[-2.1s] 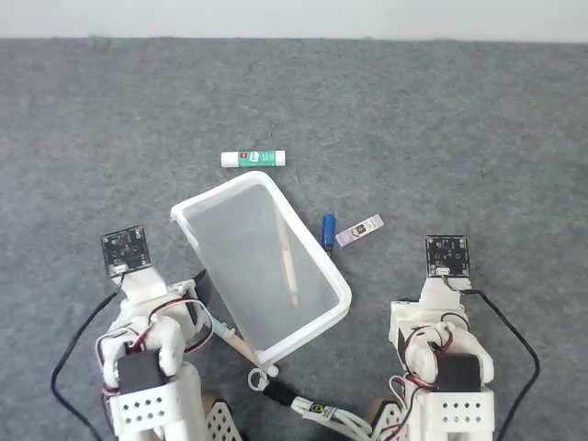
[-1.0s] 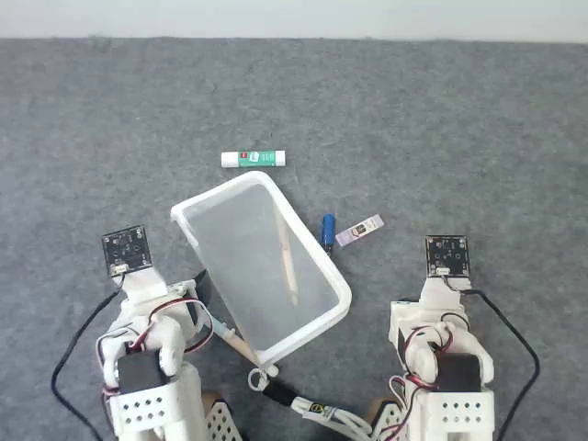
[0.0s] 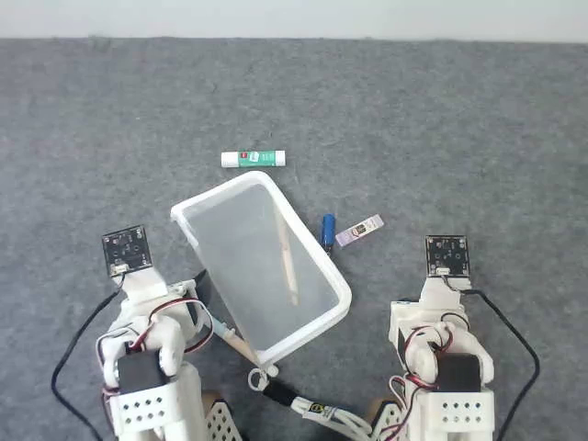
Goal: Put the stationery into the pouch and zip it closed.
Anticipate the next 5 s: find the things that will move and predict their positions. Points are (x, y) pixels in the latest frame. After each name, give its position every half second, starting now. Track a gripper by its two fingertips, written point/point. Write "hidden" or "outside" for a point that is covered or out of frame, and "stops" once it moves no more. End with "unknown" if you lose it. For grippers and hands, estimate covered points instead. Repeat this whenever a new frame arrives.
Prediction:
white mesh zipper pouch: (261, 266) (261, 266) (261, 266) (271, 264) stops
left gripper: (158, 268)/(206, 269) (158, 268)/(206, 269) (158, 268)/(206, 269) (171, 266)/(221, 271) (179, 266)/(229, 272) (181, 266)/(220, 267) (180, 265)/(190, 267) (174, 263)/(184, 263) (169, 260)/(177, 259) (157, 258)/(165, 257) (145, 256)/(153, 255)
right gripper: (404, 299)/(413, 299) (404, 299)/(413, 299) (404, 299)/(413, 299) (393, 301)/(401, 299) (390, 298)/(398, 296) (397, 279)/(406, 278) (400, 259)/(408, 257) (366, 279)/(375, 274) (333, 299)/(342, 291) (315, 314)/(324, 305) (297, 329)/(307, 320)

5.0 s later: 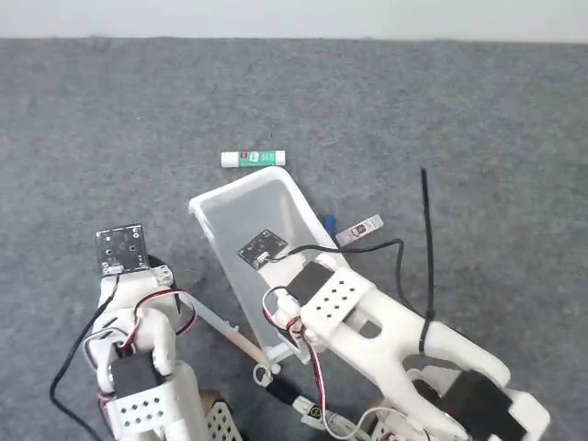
white mesh zipper pouch: (275, 263) (250, 248) (241, 226) (241, 233) (241, 234) (241, 234) (239, 236) (238, 235) (237, 228) (229, 216) (229, 209)
green and white glue stick: (254, 159) (254, 153) (251, 143) stops
left gripper: (145, 256)/(153, 255) (144, 255)/(152, 254) (142, 255)/(150, 253) (142, 255)/(150, 253) (142, 255)/(150, 253) (142, 255)/(150, 253) (142, 255)/(150, 253) (142, 255)/(150, 253) (139, 257)/(173, 245) (139, 257)/(178, 243) (138, 256)/(178, 243)
right gripper: (297, 329)/(307, 320) (283, 314)/(293, 305) (284, 284)/(295, 274) (266, 336)/(288, 316) (265, 345)/(292, 322) (265, 354)/(296, 328) (269, 354)/(293, 333) (273, 347)/(286, 336) (262, 323)/(273, 314) (244, 291)/(255, 282) (243, 273)/(254, 265)

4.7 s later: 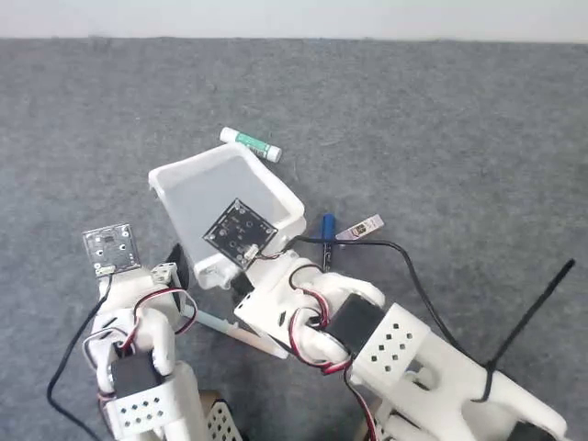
white mesh zipper pouch: (225, 212) (232, 207) (234, 197) (236, 193) (236, 182) (232, 176) (222, 170) (218, 174) (214, 178) (214, 182) (229, 186)
green and white glue stick: (251, 144) (253, 142) (255, 138) (258, 135) (260, 133) (262, 130) (268, 126) stops
left gripper: (139, 257)/(178, 243) (137, 255)/(178, 243) (141, 240)/(210, 226) (163, 236)/(234, 232) (179, 236)/(251, 239) (166, 232)/(236, 228) (163, 225)/(186, 223) (156, 226)/(174, 225) (149, 228)/(163, 227) (145, 229)/(163, 229) (150, 231)/(199, 230)
right gripper: (234, 280)/(245, 272) (248, 268)/(259, 261) (257, 252)/(269, 243) (256, 246)/(268, 238) (261, 229)/(274, 221) (259, 242)/(271, 233) (252, 244)/(266, 235) (269, 238)/(283, 229) (287, 232)/(300, 223) (302, 228)/(315, 219) (304, 236)/(318, 226)

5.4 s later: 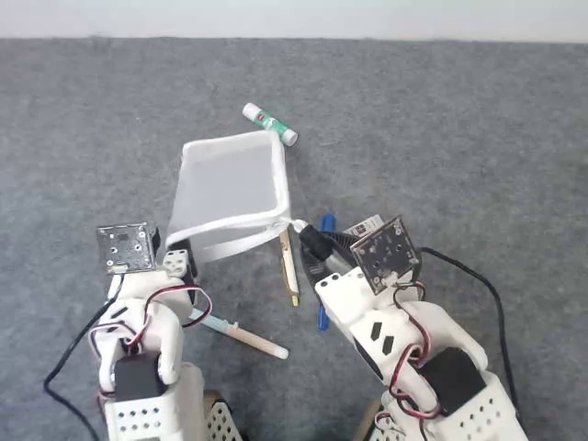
white mesh zipper pouch: (231, 195) (218, 207) (205, 206) (193, 205) (186, 205) stops
left gripper: (156, 228)/(187, 237) (154, 230)/(171, 239) (142, 232)/(160, 240) (130, 235)/(150, 241) (123, 236)/(143, 242) stops
right gripper: (301, 241)/(320, 231) (318, 232)/(352, 210) (328, 230)/(365, 215) (339, 227)/(379, 220) (347, 226)/(388, 223) (352, 226)/(390, 226) (348, 219)/(374, 222) (351, 221)/(372, 225) (351, 222)/(374, 225) (347, 219)/(373, 222) (355, 224)/(373, 228)

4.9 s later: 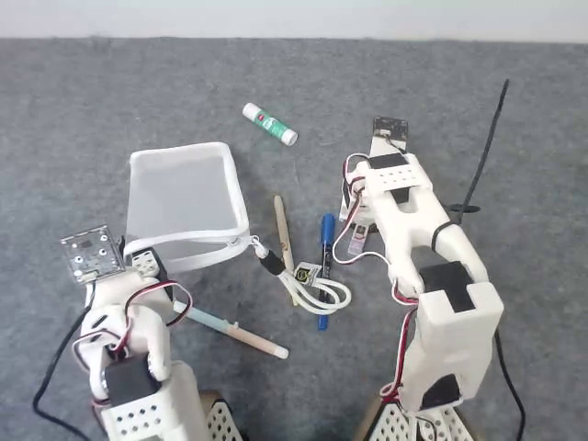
white mesh zipper pouch: (186, 205) (186, 205) (186, 205) (186, 205) (186, 205) (189, 204) (204, 201) (219, 198) (236, 198) (239, 202) (232, 204)
purple eraser: (362, 232) (365, 235) (363, 241) (338, 251) (311, 226) (284, 205) (255, 200) (226, 195) (227, 199) (226, 203) (220, 202)
left gripper: (123, 236)/(143, 242) (123, 236)/(143, 242) (123, 236)/(143, 242) (123, 236)/(143, 242) (123, 236)/(143, 242) (126, 232)/(145, 238) (138, 212)/(154, 219) (151, 192)/(164, 199) (165, 188)/(178, 194) (171, 188)/(182, 195) (165, 190)/(175, 196)
right gripper: (355, 223)/(373, 228) (357, 226)/(375, 230) (356, 233)/(374, 236) (329, 248)/(348, 249) (298, 226)/(321, 221) (267, 206)/(294, 197) (238, 201)/(264, 187) (209, 195)/(235, 176) (210, 200)/(234, 181) (209, 202)/(228, 182) (204, 203)/(224, 179)

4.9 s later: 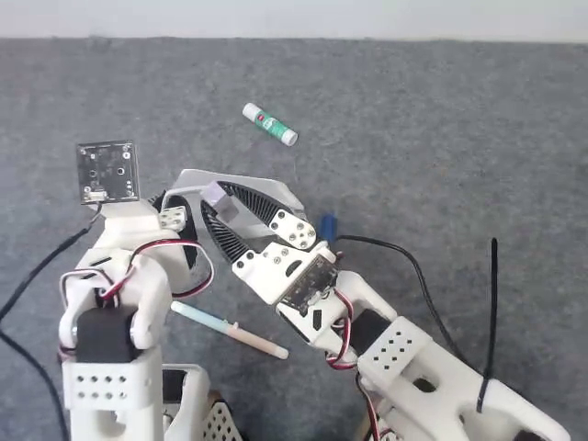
white mesh zipper pouch: (233, 204) (227, 204) (201, 202) (164, 204) (147, 204) (143, 203) stops
beige pen: hidden (287, 251) (287, 251) (288, 251) (288, 252) (289, 252) (291, 252) (295, 255) (298, 255) (306, 256) (298, 259)
left gripper: (165, 190)/(175, 196) (162, 190)/(173, 197) (129, 195)/(141, 198) (96, 204)/(107, 205) (80, 209)/(91, 208) (76, 211)/(87, 210) stops
right gripper: (202, 200)/(219, 181) (213, 211)/(245, 171) (239, 199)/(276, 165) (257, 177)/(295, 156) (265, 187)/(302, 172) (268, 213)/(300, 200) (269, 219)/(292, 209) (270, 222)/(286, 215) (273, 221)/(286, 215) (279, 218)/(292, 211) (269, 218)/(282, 211)

